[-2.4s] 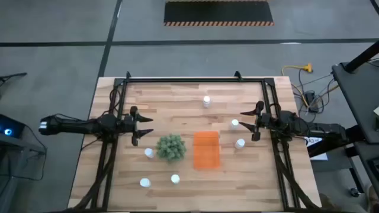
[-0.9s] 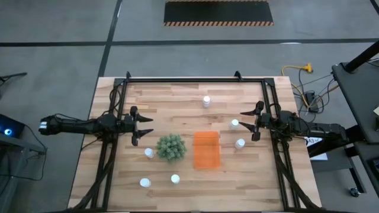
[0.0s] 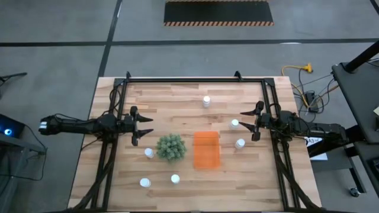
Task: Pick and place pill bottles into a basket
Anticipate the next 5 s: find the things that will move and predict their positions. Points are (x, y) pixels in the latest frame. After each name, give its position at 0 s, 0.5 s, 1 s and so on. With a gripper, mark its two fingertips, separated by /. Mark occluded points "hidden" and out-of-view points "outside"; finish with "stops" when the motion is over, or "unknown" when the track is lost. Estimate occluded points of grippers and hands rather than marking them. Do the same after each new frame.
robot's right gripper: (239, 122)/(240, 114) (239, 122)/(240, 114) (239, 122)/(240, 114) (239, 122)/(240, 114) (239, 122)/(240, 114) (239, 122)/(240, 114) (239, 122)/(240, 114) (239, 122)/(240, 114) (239, 121)/(240, 113) (242, 118)/(242, 110) (257, 109)/(256, 101)

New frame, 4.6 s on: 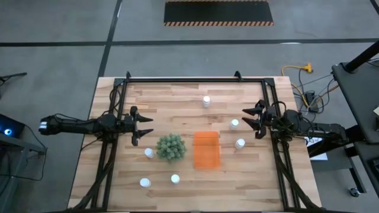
robot's right gripper: (242, 117)/(242, 110) (266, 106)/(265, 98) (296, 98)/(296, 89) (283, 83)/(285, 74) (248, 97)/(249, 88) (258, 104)/(259, 94) (259, 109)/(258, 99) (250, 112)/(249, 102) (243, 123)/(244, 115) (244, 124)/(244, 113) (246, 129)/(244, 115)

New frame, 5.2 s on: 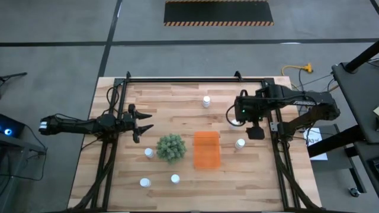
robot's right gripper: (246, 132)/(244, 118) (245, 140)/(242, 126) (242, 146)/(239, 133) (240, 148)/(237, 136) (241, 149)/(238, 137) (241, 149)/(238, 137) (240, 148)/(238, 136) (241, 148)/(238, 136) (240, 147)/(238, 138) stops

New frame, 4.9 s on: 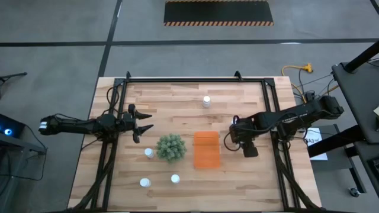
robot's right gripper: (241, 146)/(239, 141) (238, 144)/(237, 138) (227, 150)/(225, 144) (219, 159)/(215, 153) (216, 160)/(212, 155) (216, 162)/(212, 156) stops

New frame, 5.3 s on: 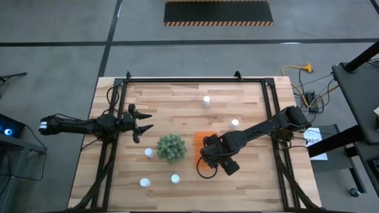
robot's right gripper: (221, 162)/(216, 155) (222, 158)/(217, 151) (221, 151)/(217, 142) (221, 141)/(219, 133) (228, 131)/(229, 123) (230, 126)/(234, 116) (233, 127)/(237, 114) stops

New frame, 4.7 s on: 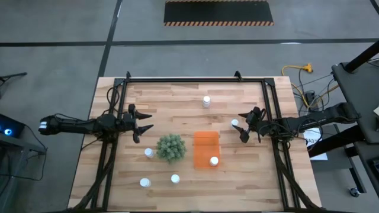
white pill bottle: (235, 124) (235, 124) (235, 124) (235, 124) (235, 124) (235, 124) (234, 124) (231, 124) (228, 124) (225, 126) (221, 136)
robot's right gripper: (233, 125)/(238, 115) (233, 126)/(238, 116) (233, 127)/(238, 117) (232, 127)/(237, 117) (231, 128)/(236, 118) (231, 127)/(236, 117) (231, 126)/(236, 118) (232, 124)/(234, 120) (227, 124)/(229, 119) (224, 127)/(225, 121) (223, 139)/(222, 133)

